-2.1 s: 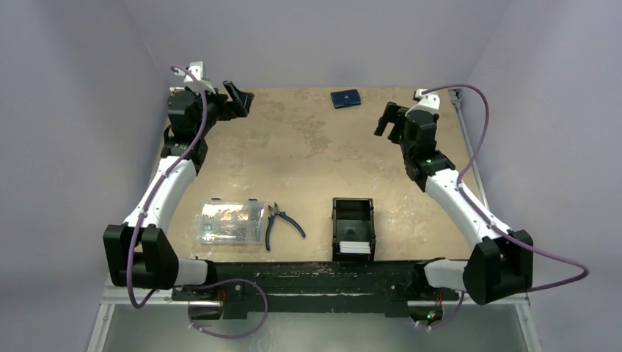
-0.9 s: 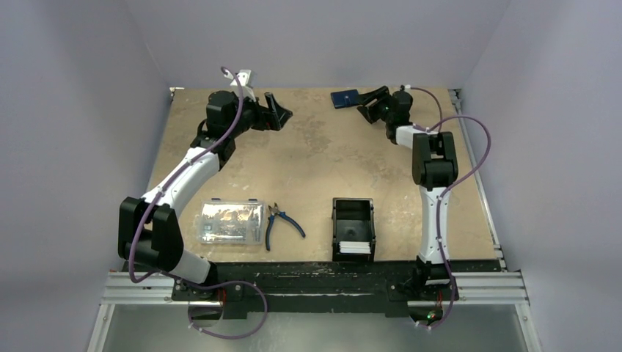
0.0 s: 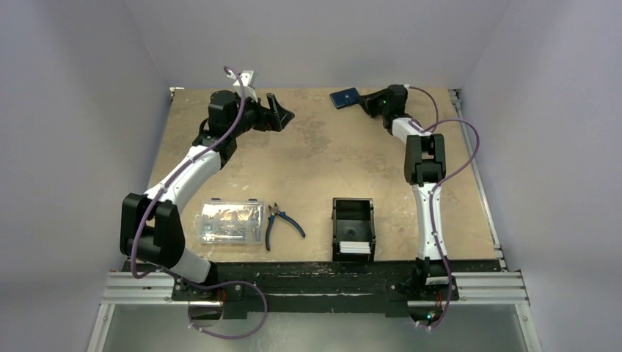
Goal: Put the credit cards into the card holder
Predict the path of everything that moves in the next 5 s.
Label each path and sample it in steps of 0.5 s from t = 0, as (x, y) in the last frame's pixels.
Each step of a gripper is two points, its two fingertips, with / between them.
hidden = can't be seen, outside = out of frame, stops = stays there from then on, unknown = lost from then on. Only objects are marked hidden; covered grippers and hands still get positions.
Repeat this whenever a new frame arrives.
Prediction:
blue card holder: (345, 98) (336, 119) (312, 146) (324, 149) (356, 138) (357, 129) (351, 135) stops
robot's left gripper: (271, 111)/(292, 114) (274, 123)/(294, 122) (290, 146)/(302, 142) (296, 150)/(307, 144) (328, 149)/(340, 143) (347, 136)/(352, 132) (351, 124)/(353, 123) (350, 129)/(351, 128) stops
robot's right gripper: (358, 98)/(358, 100) (350, 115)/(350, 115) (317, 143)/(317, 143) (322, 142)/(322, 142) (370, 127)/(370, 127) (367, 120)/(367, 120) (363, 126)/(364, 126) (355, 122)/(370, 123) (355, 128)/(366, 129) (355, 130)/(364, 130) (359, 131)/(359, 131)

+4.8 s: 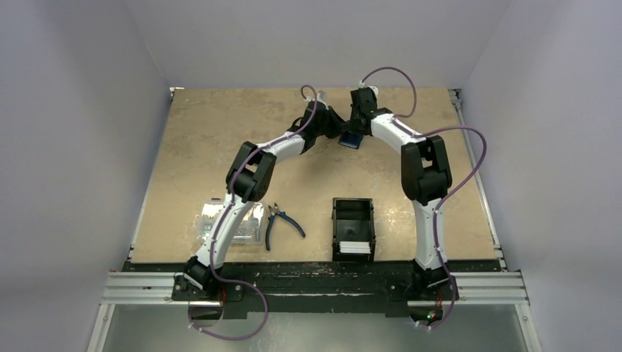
robot's left gripper: (348, 129)/(349, 129) (348, 129)/(349, 129) (347, 129)/(348, 129) (346, 128)/(347, 128) (346, 129)/(347, 128) (346, 129)/(347, 128) (336, 129)/(345, 123) (326, 132)/(337, 126) (341, 133)/(345, 130) (349, 136)/(351, 134) (348, 137)/(355, 132)
robot's right gripper: (357, 129)/(357, 129) (361, 131)/(367, 132) (352, 129)/(363, 128) (355, 130)/(357, 129) (364, 133)/(364, 133) (347, 131)/(361, 131) (350, 133)/(363, 134) stops

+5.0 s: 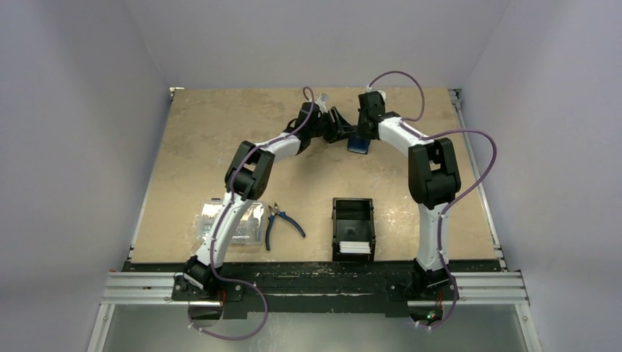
robot's left gripper: (348, 137)/(355, 132) (349, 137)/(356, 133) (347, 138)/(354, 135) (337, 137)/(354, 134) (345, 146)/(361, 144) (332, 144)/(347, 139) (347, 138)/(367, 139) (341, 142)/(360, 143) (343, 140)/(360, 141) (342, 142)/(356, 142) (341, 143)/(350, 138)
robot's right gripper: (365, 135)/(365, 135) (365, 134)/(365, 134) (378, 138)/(378, 138) (384, 135)/(384, 135) (375, 129)/(375, 129) (373, 129)/(373, 129) (373, 128)/(373, 128) (373, 129)/(373, 129) (372, 129)/(372, 129) (382, 126)/(395, 131) (355, 119)/(364, 125)

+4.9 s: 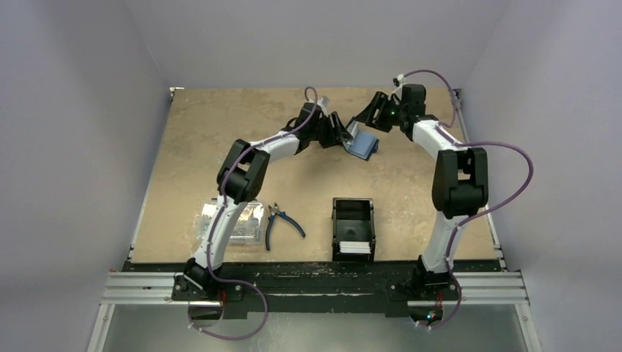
robot's left gripper: (341, 143)/(351, 138) (338, 149)/(347, 141) (319, 143)/(330, 137) (349, 128)/(354, 125) (351, 142)/(355, 140) (348, 144)/(352, 142) stops
robot's right gripper: (357, 118)/(367, 123) (346, 126)/(354, 132) (334, 125)/(342, 132) (348, 126)/(356, 134) (358, 132)/(367, 140) (361, 141)/(370, 148) (361, 141)/(369, 147) (360, 141)/(371, 148) (364, 129)/(374, 135) (362, 131)/(372, 137) (355, 129)/(364, 133)

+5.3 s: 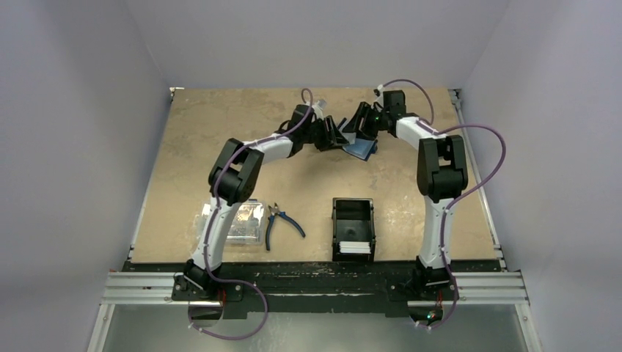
robot's left gripper: (340, 145)/(347, 142) (334, 123)/(338, 121) (342, 131)/(343, 131) (340, 137)/(341, 137) (339, 138)/(340, 138) (338, 140)/(339, 139) (337, 141)/(338, 141) (335, 143)/(336, 143) (336, 140)/(339, 139) (339, 140)/(347, 137) (342, 135)/(352, 129)
robot's right gripper: (344, 130)/(353, 135) (339, 132)/(345, 137) (343, 139)/(343, 139) (347, 143)/(347, 143) (347, 130)/(347, 130) (357, 142)/(357, 142) (357, 143)/(357, 143) (366, 143)/(366, 143) (367, 133)/(371, 134) (357, 132)/(374, 132) (364, 129)/(388, 126)

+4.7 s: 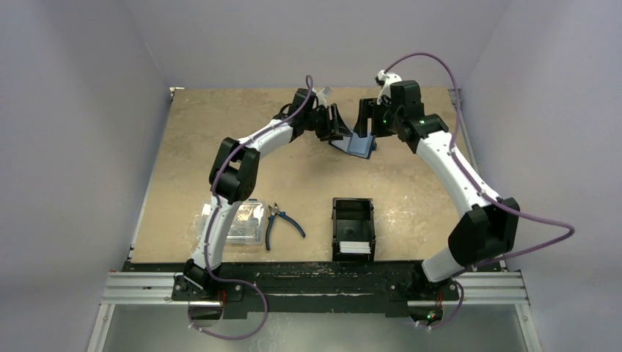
robot's left gripper: (342, 137)/(351, 134) (327, 126)/(340, 120) (305, 144)/(320, 143) (286, 133)/(302, 134) (278, 129)/(295, 129) stops
robot's right gripper: (357, 128)/(377, 126) (370, 140)/(399, 132) (368, 225)/(373, 194) (358, 250)/(352, 222) (352, 253)/(347, 227) (352, 259)/(347, 233) (352, 263)/(345, 238) (353, 263)/(347, 241) (355, 261)/(350, 246) stops

